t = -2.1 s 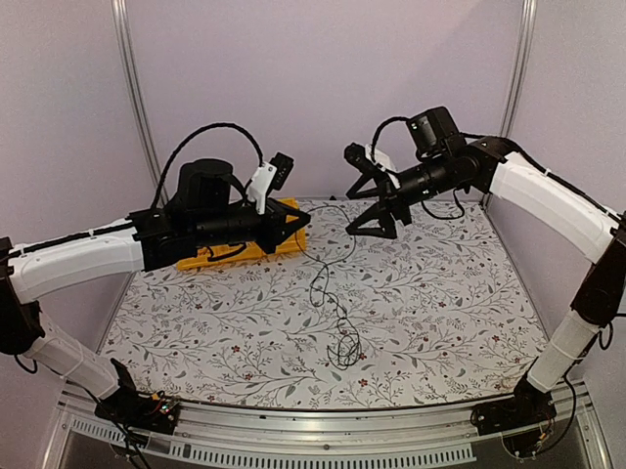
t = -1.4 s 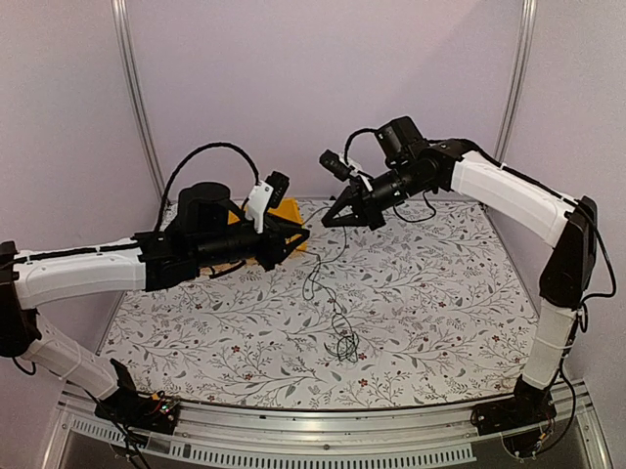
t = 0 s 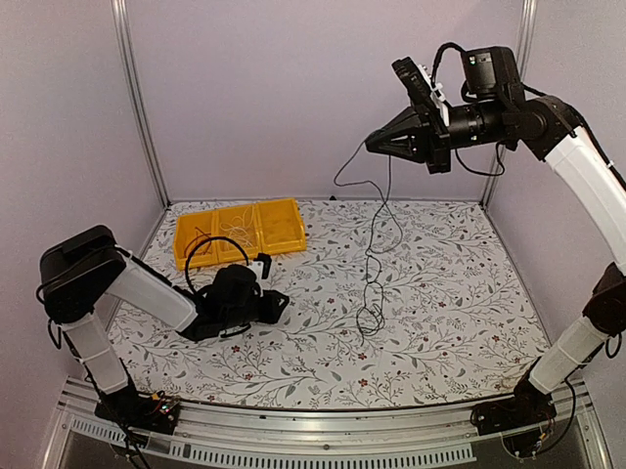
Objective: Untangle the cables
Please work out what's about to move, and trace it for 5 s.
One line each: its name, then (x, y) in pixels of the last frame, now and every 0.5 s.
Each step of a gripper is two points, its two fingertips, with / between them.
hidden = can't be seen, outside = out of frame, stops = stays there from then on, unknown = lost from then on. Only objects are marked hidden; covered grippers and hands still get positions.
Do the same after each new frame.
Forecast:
thin black cable: (375, 207) (350, 211) (357, 211) (361, 207) (364, 202) (358, 219) (353, 254) (348, 260) (330, 230) (296, 187) (275, 189)
thin black cable: (371, 312) (351, 319) (359, 313) (368, 323) (379, 332) stops
robot's left gripper: (279, 298)/(287, 299) (311, 283)/(323, 292) (343, 270)/(356, 280) (356, 264)/(365, 267) (336, 299)/(346, 301) (298, 261)/(315, 265) (317, 203)/(335, 221) (339, 212)/(350, 227) (330, 203)/(331, 203) (279, 142)/(279, 142) (259, 147)/(259, 148)
robot's right gripper: (369, 145)/(369, 145) (363, 146)/(363, 146) (362, 151)/(362, 151) (361, 158)/(361, 157) (379, 118)/(379, 118) (366, 176)/(366, 175) (358, 204)/(358, 203) (351, 210)/(351, 210) (355, 221)/(354, 202) (424, 251)/(430, 226) (446, 271)/(457, 252)

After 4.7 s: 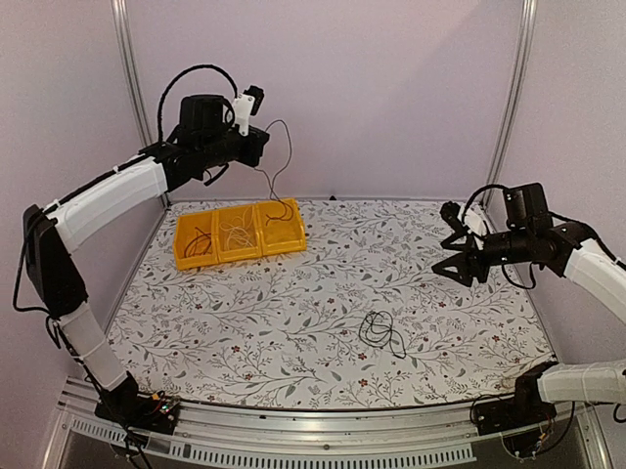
thin black cable: (277, 178) (273, 198) (281, 218) (283, 224) (279, 226) stops
robot's left gripper: (266, 138)/(266, 138) (263, 162)/(264, 162) (273, 188)/(274, 188) (272, 208)/(272, 208) (256, 208)/(256, 208) (270, 213)/(270, 213) (276, 218)/(282, 218) (264, 199)/(276, 199) (310, 232)/(323, 240) (310, 285)/(329, 290) (266, 273)/(307, 272)
robot's right gripper: (434, 268)/(443, 245) (446, 269)/(457, 250) (444, 270)/(455, 252) (442, 272)/(453, 254) (441, 274)/(452, 255) (441, 274)/(452, 256) (440, 276)/(450, 258) (439, 278)/(449, 260) (427, 292)/(432, 275) (409, 335)/(408, 321) (403, 361)/(401, 346)

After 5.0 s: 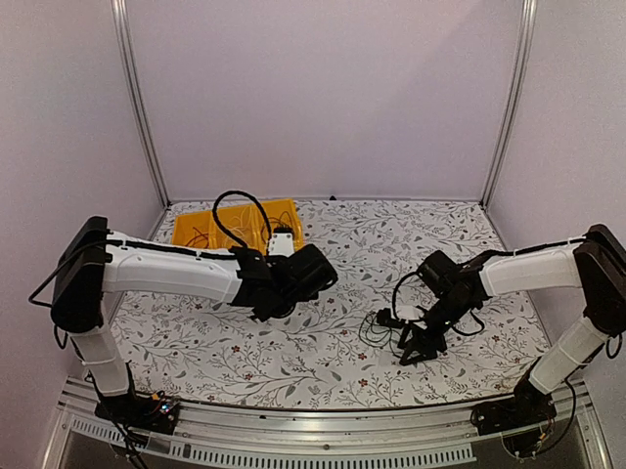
thin black cable: (379, 332) (379, 332) (373, 325) (368, 314) (366, 287) (376, 232) (388, 208) (383, 226) (365, 294) (354, 313) (354, 314)
robot's left gripper: (265, 275)/(306, 274) (274, 284)/(310, 288) (315, 288)/(345, 306) (337, 286)/(364, 303) (351, 288)/(368, 294) (356, 288)/(356, 288) (338, 302)/(338, 302) (325, 306)/(325, 306) (325, 293)/(325, 293) stops
robot's right gripper: (402, 363)/(400, 347) (391, 354)/(391, 346) (390, 321)/(390, 321) (383, 285)/(383, 284) (383, 246)/(383, 246) (419, 151)/(419, 150) (437, 111)/(437, 110) (432, 131)/(432, 130) (414, 246)/(419, 228) (384, 290)/(388, 269) (354, 311)/(359, 294)

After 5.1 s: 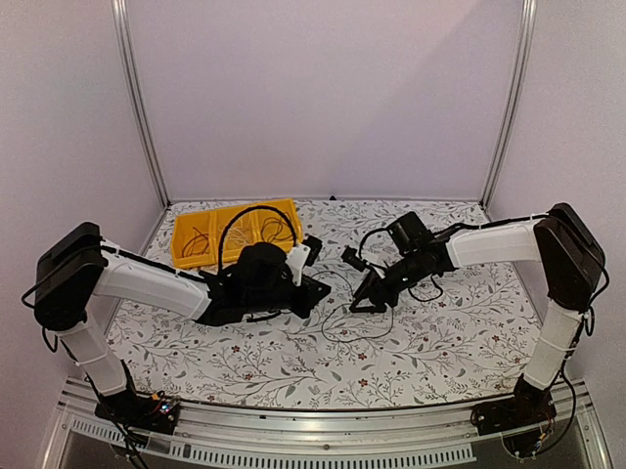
thin black cable: (354, 314) (349, 310) (348, 278) (352, 274) (352, 274) (345, 272) (314, 236) (282, 178) (274, 184) (279, 208) (278, 222)
robot's left gripper: (328, 289)/(328, 289) (324, 289)/(330, 292) (287, 295)/(305, 306) (278, 269)/(294, 279) (328, 251)/(340, 261) (338, 266)/(339, 266) (300, 207)/(300, 208) (261, 145)/(262, 145) (264, 160)/(264, 160) (267, 200)/(267, 200) (267, 208)/(267, 208)
robot's right gripper: (352, 309)/(356, 297) (350, 295)/(350, 294) (368, 231)/(369, 231) (371, 238)/(371, 238) (369, 239)/(369, 238) (369, 240)/(369, 240) (380, 280)/(382, 271) (416, 275)/(421, 261) (444, 278)/(453, 263) stops

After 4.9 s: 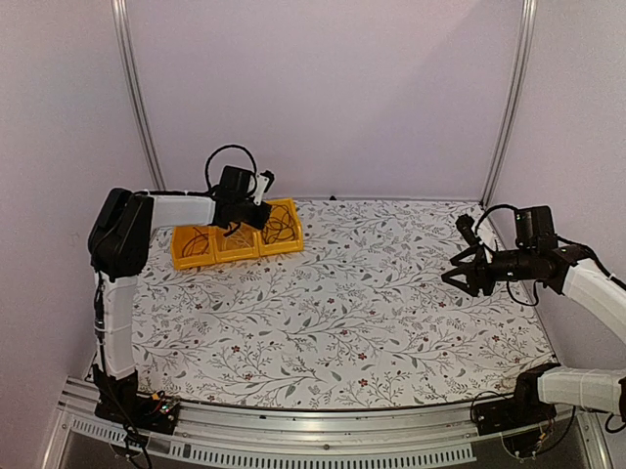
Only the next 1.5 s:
robot's left gripper: (265, 212)/(265, 212) (263, 207)/(272, 210) (236, 185)/(266, 194) (214, 189)/(245, 196)
robot's right gripper: (444, 277)/(453, 262) (443, 278)/(452, 262) (441, 254)/(455, 232) (450, 186)/(479, 174)

